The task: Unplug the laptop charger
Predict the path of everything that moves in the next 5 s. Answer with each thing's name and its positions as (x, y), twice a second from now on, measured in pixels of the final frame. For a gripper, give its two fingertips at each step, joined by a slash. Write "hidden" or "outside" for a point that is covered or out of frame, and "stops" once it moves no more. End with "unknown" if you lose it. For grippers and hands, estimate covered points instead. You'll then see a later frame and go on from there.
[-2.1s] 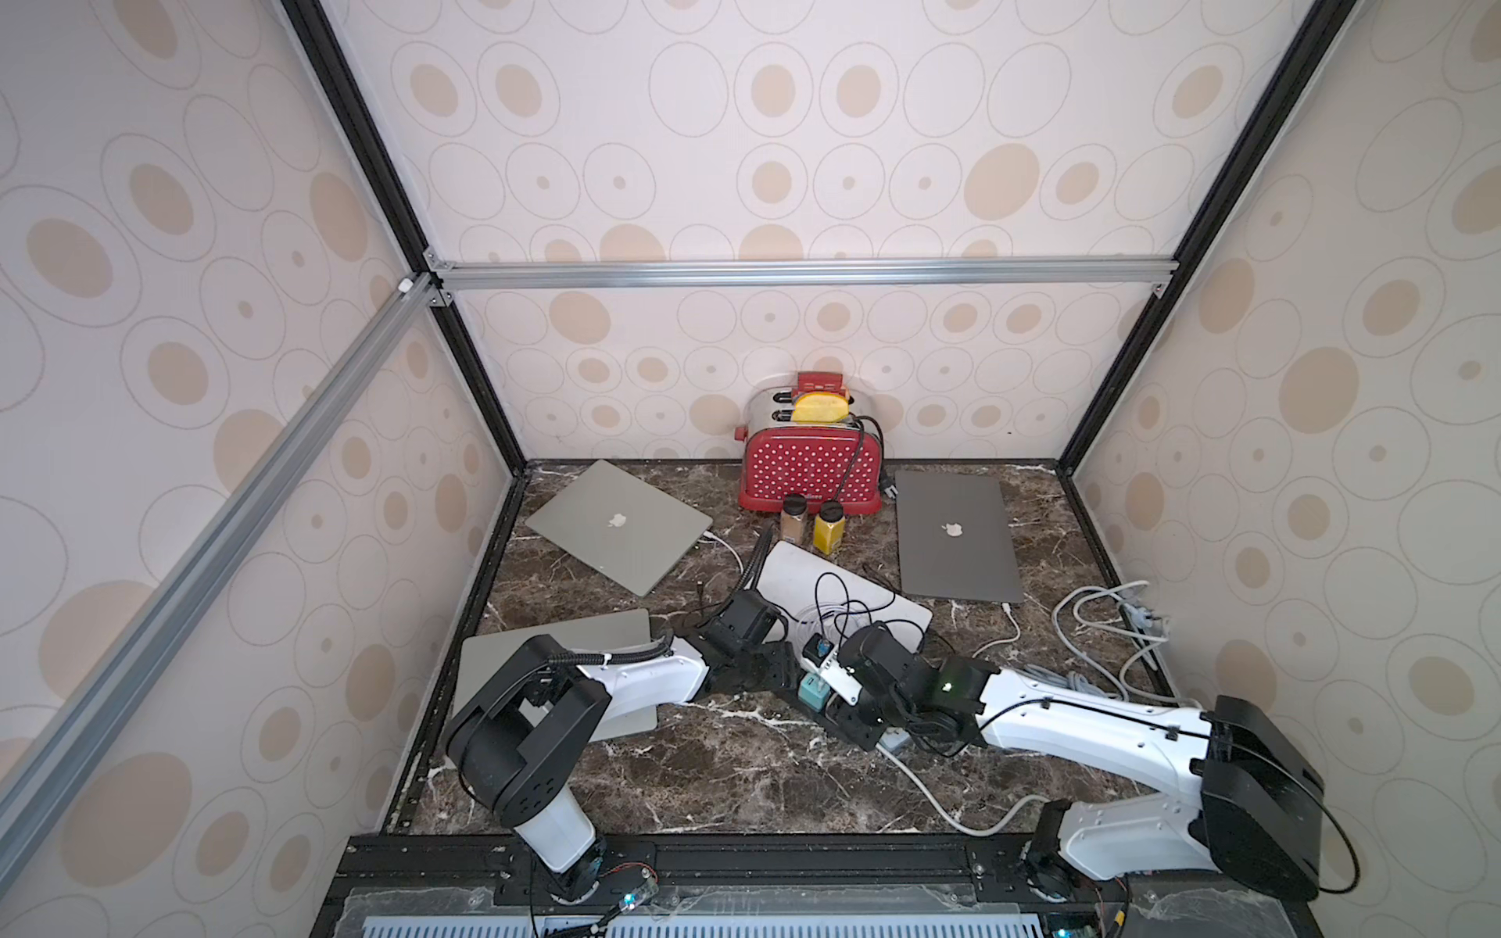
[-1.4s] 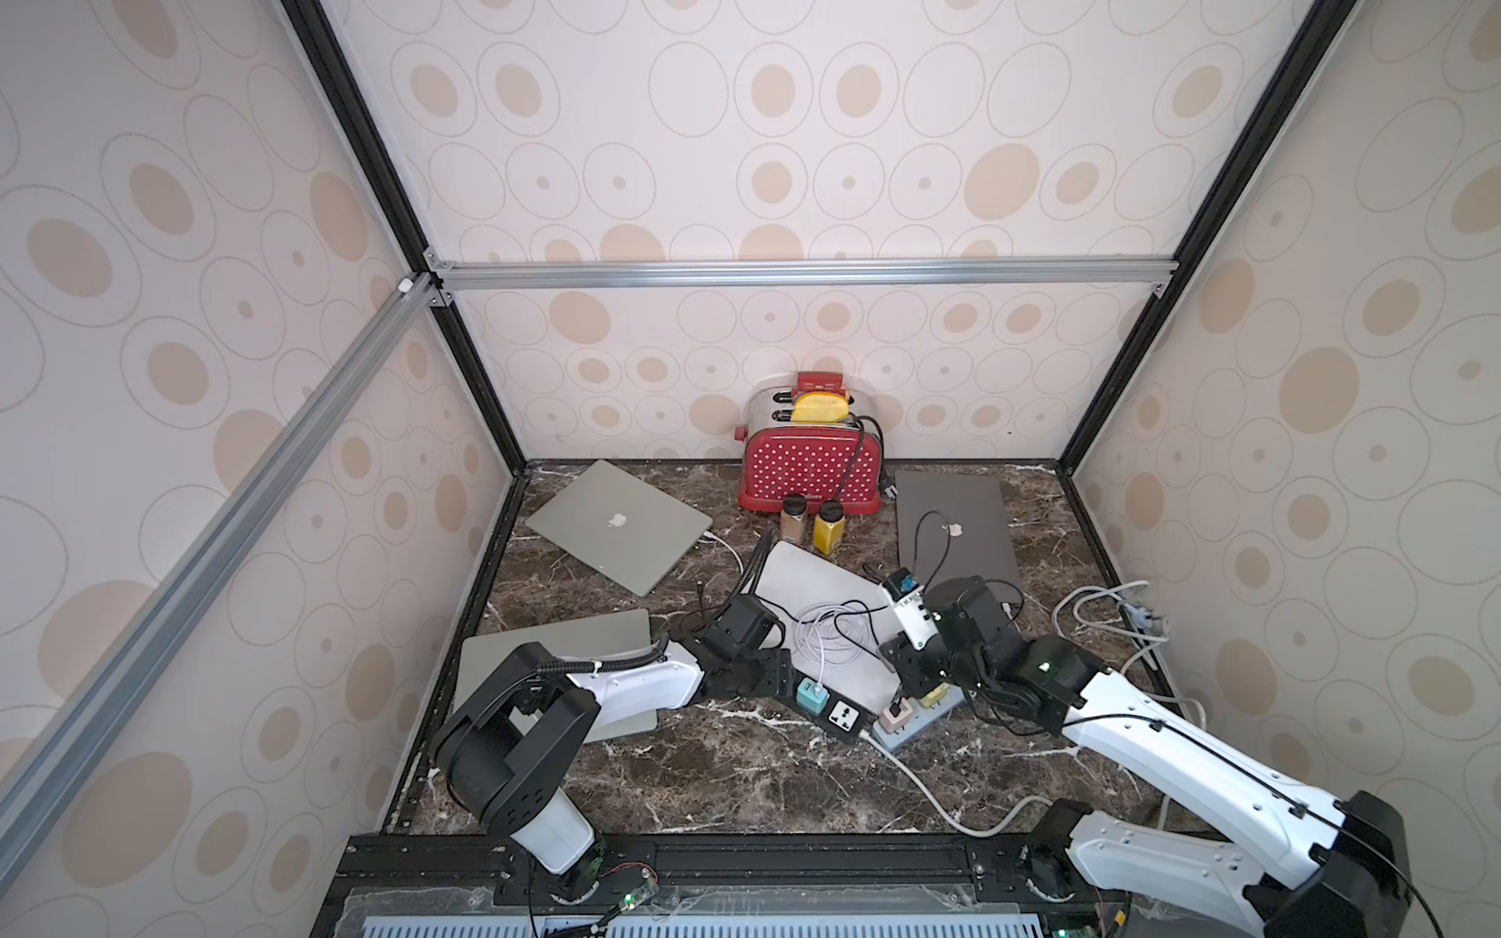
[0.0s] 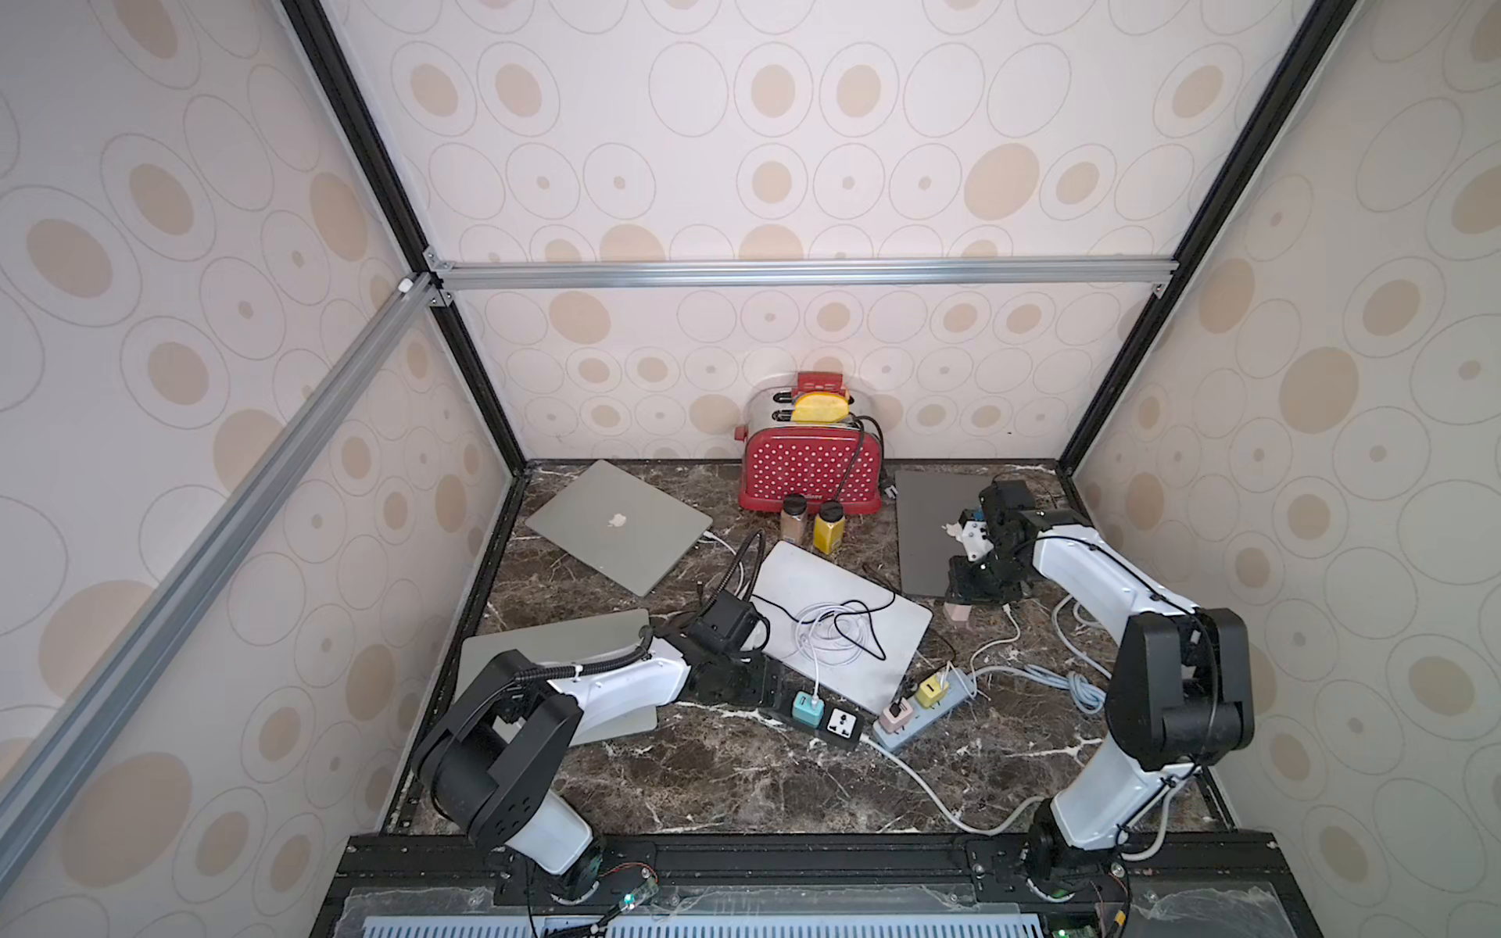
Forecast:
robot's left gripper: (743, 693)/(786, 693) (744, 694)/(786, 693) (744, 694)/(787, 693) (736, 701)/(782, 700) (746, 696)/(794, 695) (754, 707)/(801, 702) (757, 711)/(804, 704) (760, 708)/(806, 700) (762, 709)/(806, 701) stops
robot's right gripper: (948, 598)/(962, 600) (945, 605)/(958, 607) (945, 608)/(962, 612) (952, 609)/(984, 614) (884, 635)/(915, 630) (803, 668)/(830, 658) (808, 674)/(832, 665) (810, 702)/(823, 696) (809, 700)/(820, 696) (814, 699)/(817, 697) (819, 692)/(822, 690)

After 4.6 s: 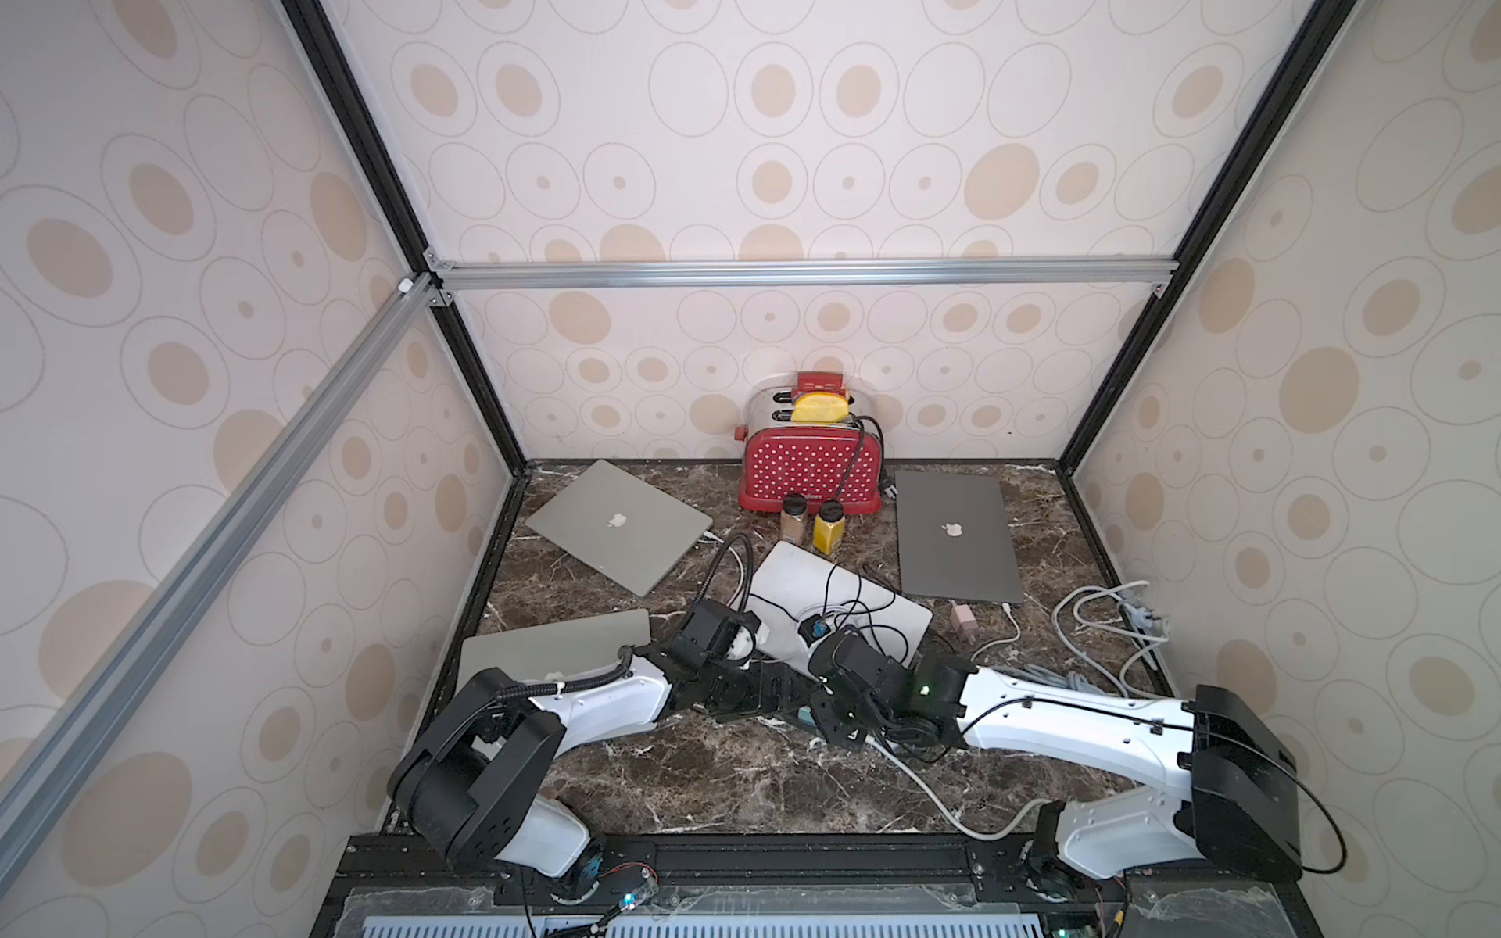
robot's right gripper: (816, 700)/(819, 698) (818, 690)/(822, 689) (819, 688)/(823, 686) (819, 686)/(823, 685) (823, 685)/(826, 683) (823, 685)/(826, 683) (825, 682)/(827, 681) (830, 688)/(832, 687) (815, 654)/(817, 653) (941, 580)/(943, 580) (963, 594)/(965, 594)

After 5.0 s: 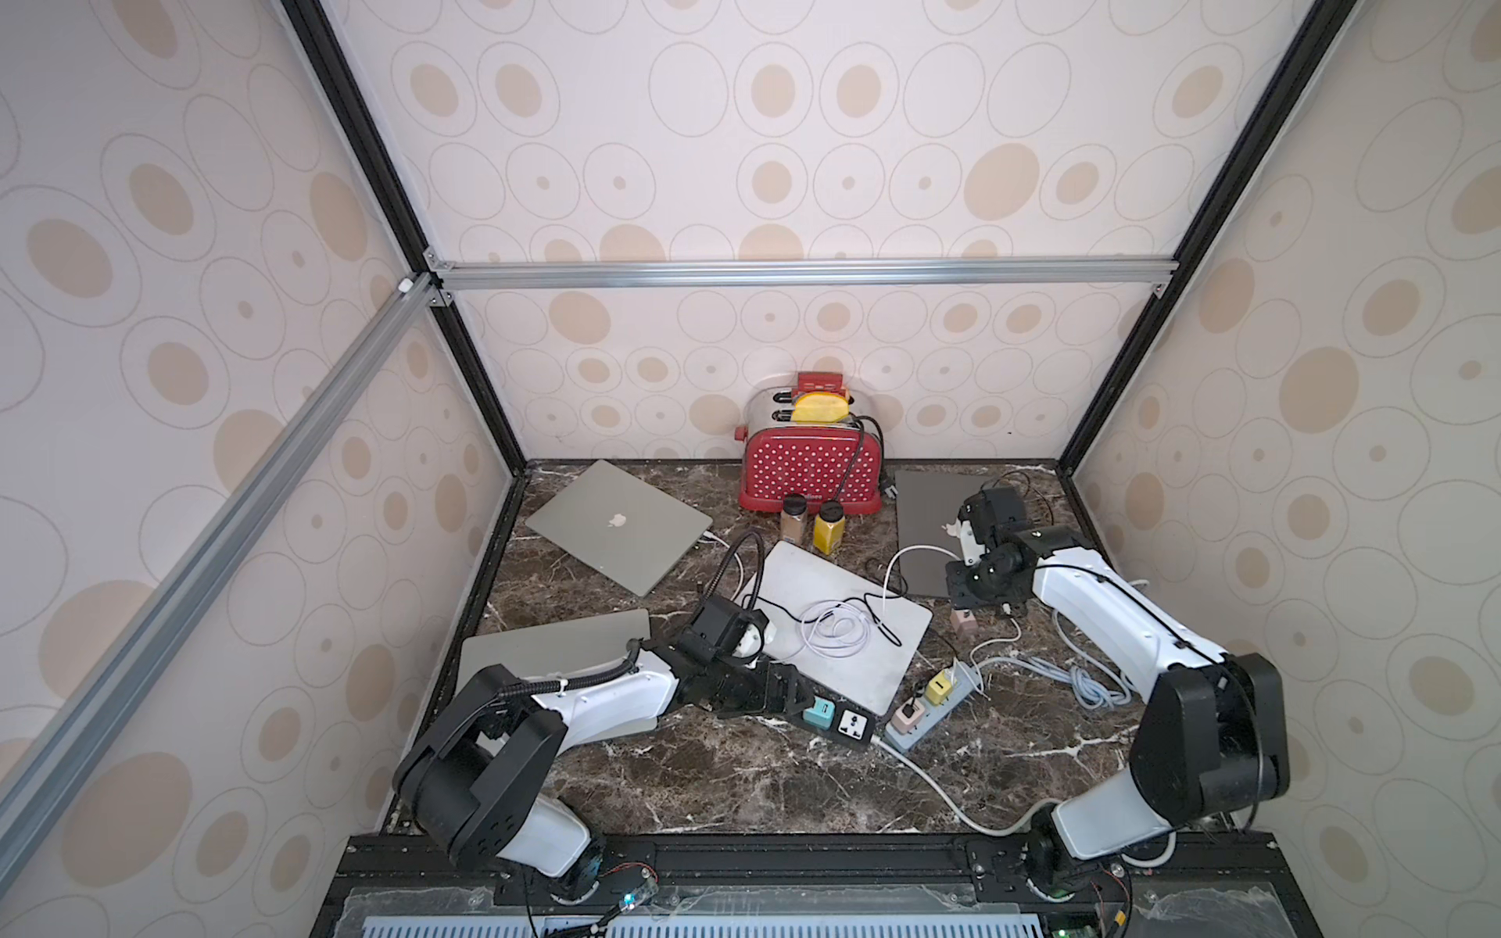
robot's left gripper: (766, 710)/(811, 704) (759, 713)/(806, 706) (753, 702)/(801, 695) (723, 693)/(773, 685) (711, 701)/(762, 693) (670, 643)/(720, 624) (649, 565)/(698, 550) (638, 571)/(689, 560) (638, 571)/(689, 561) (624, 562)/(676, 564) (628, 570)/(677, 583)
robot's right gripper: (963, 594)/(965, 594) (947, 605)/(963, 605) (925, 582)/(962, 579) (844, 671)/(887, 646) (805, 697)/(846, 667) (756, 584)/(798, 569) (723, 543)/(758, 535) (718, 555)/(746, 551) (719, 562)/(733, 560) (729, 563)/(730, 563) (731, 564)/(731, 564)

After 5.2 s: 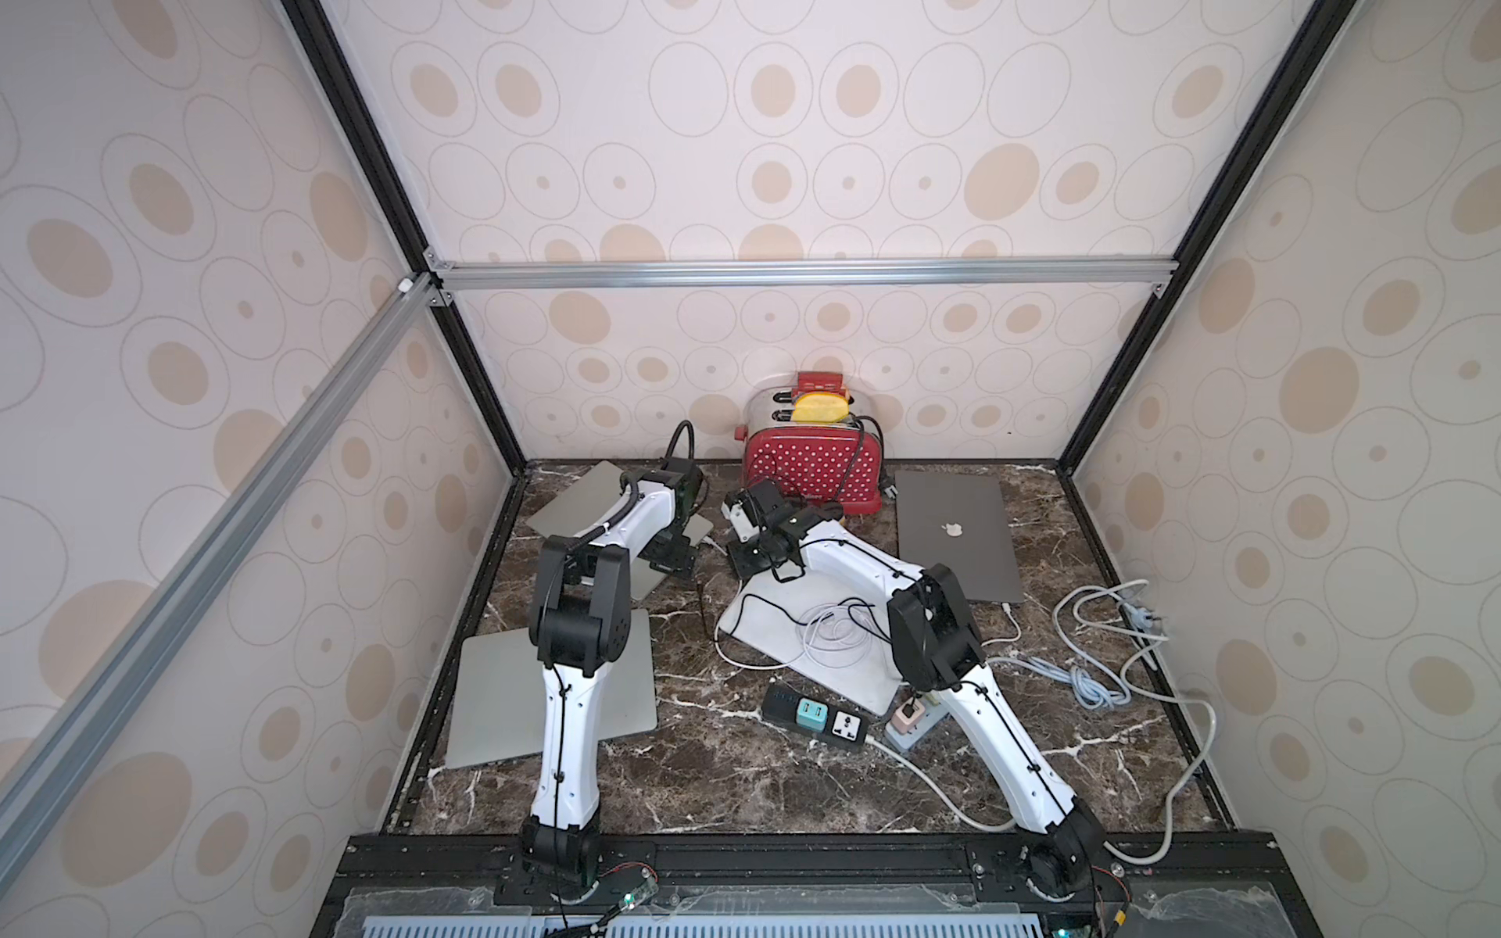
robot's left gripper: (623, 562)/(672, 576) (625, 562)/(674, 574) (632, 554)/(684, 560) (679, 652)/(730, 644) (712, 696)/(763, 694) (722, 695)/(776, 695) (721, 693)/(776, 693) (720, 699)/(776, 699) stops
robot's right gripper: (734, 568)/(734, 568) (749, 585)/(749, 585) (726, 553)/(747, 549) (773, 608)/(807, 594) (805, 712)/(835, 688) (809, 724)/(838, 701) (802, 724)/(829, 703) (813, 725)/(826, 713) stops

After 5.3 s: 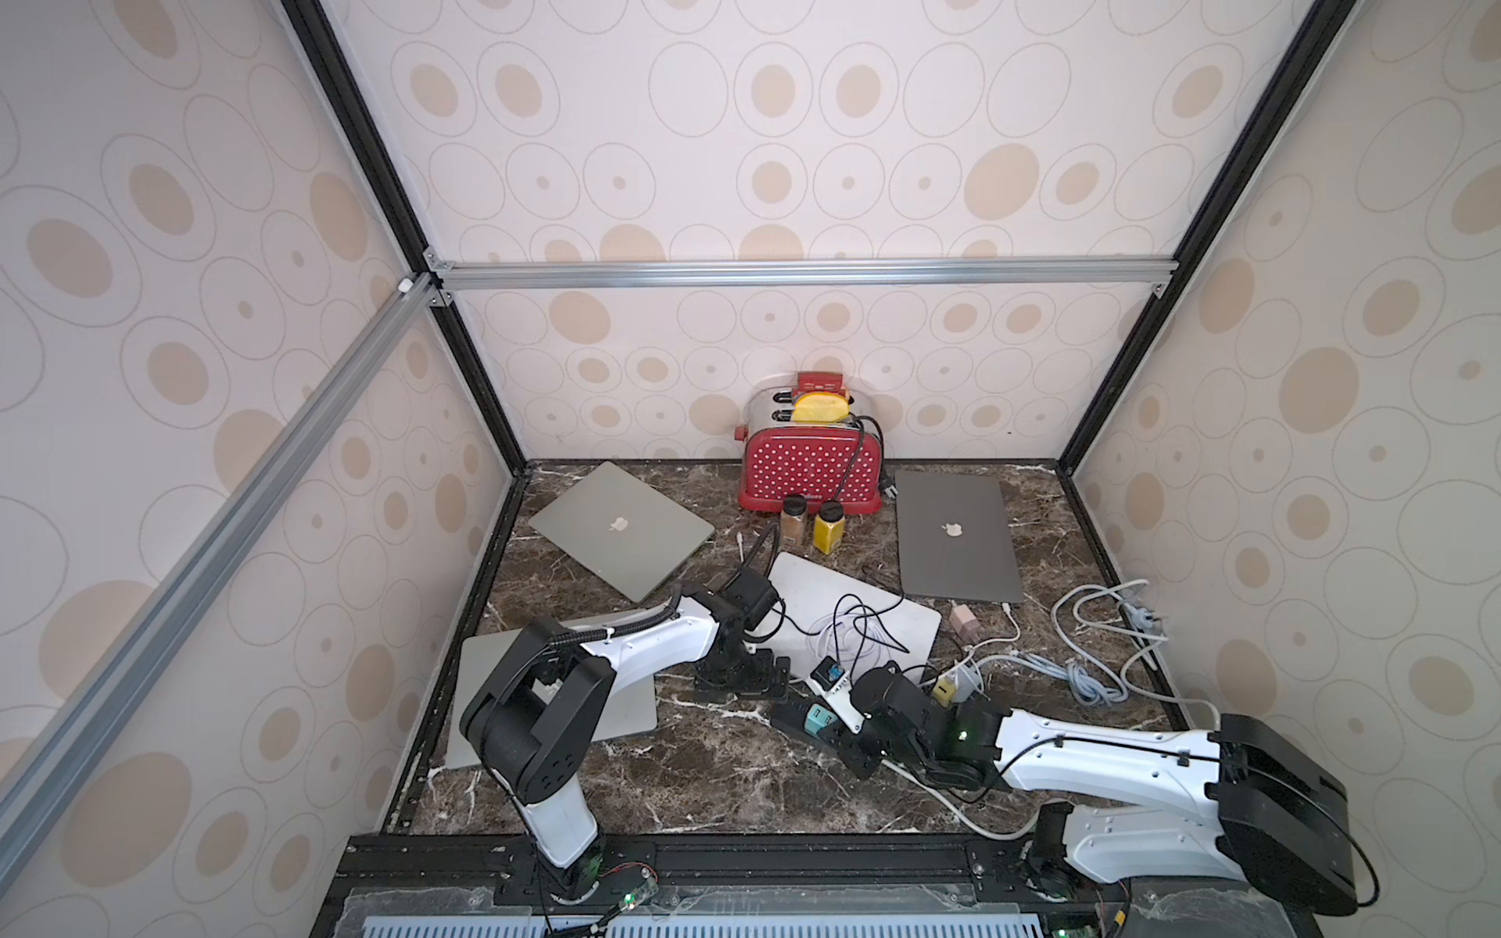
robot's right gripper: (822, 731)/(833, 720) (825, 726)/(836, 716) (823, 726)/(835, 717) (824, 718)/(837, 710) (826, 715)/(839, 709) (831, 710)/(845, 704) (823, 717)/(836, 712) (827, 711)/(841, 705) (830, 709)/(844, 702) (832, 699)/(845, 693) (826, 713)/(839, 709)

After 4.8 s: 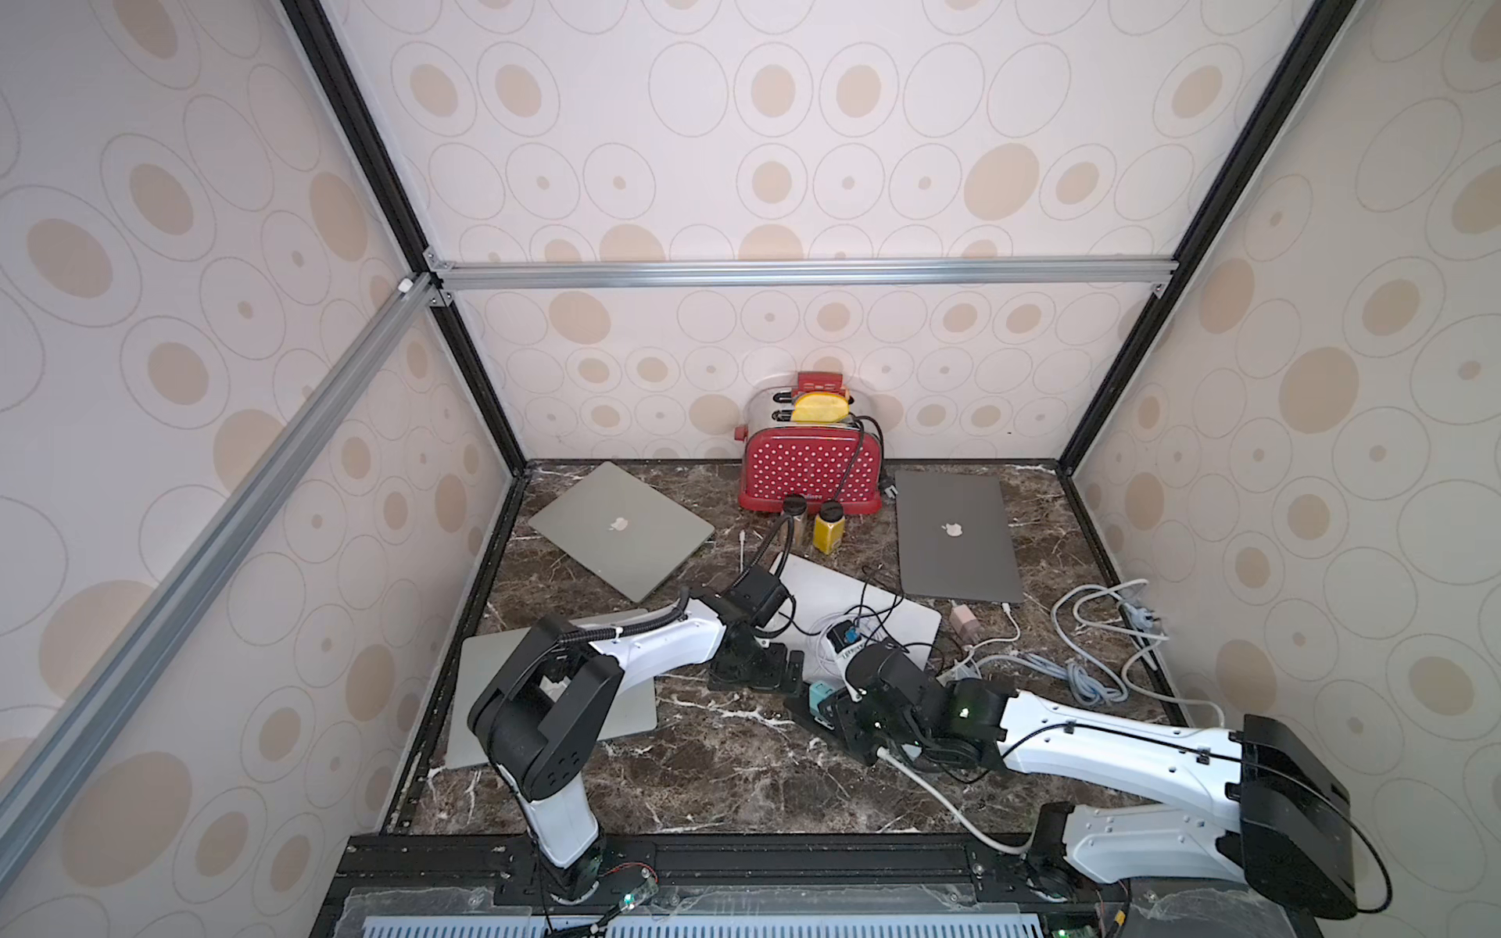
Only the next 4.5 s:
teal charger: (826, 699) (838, 680) (851, 661) (858, 650) hidden (979, 631) (983, 644) (980, 647) hidden hidden
robot's left gripper: (744, 691)/(798, 694) (733, 707)/(789, 710) (737, 709)/(792, 713) (739, 707)/(794, 711) (746, 706)/(798, 714) (764, 678)/(817, 684) (782, 678)/(834, 684) (805, 706)/(855, 716) (835, 713)/(884, 719) (849, 711)/(896, 717)
robot's right gripper: (825, 704)/(838, 699) (814, 705)/(827, 700) (813, 695)/(825, 690) (919, 623)/(934, 622) (942, 614)/(957, 615) (971, 624)/(985, 628) (979, 615)/(1017, 626) (937, 693)/(972, 691) (905, 713)/(932, 708) (908, 708)/(913, 707)

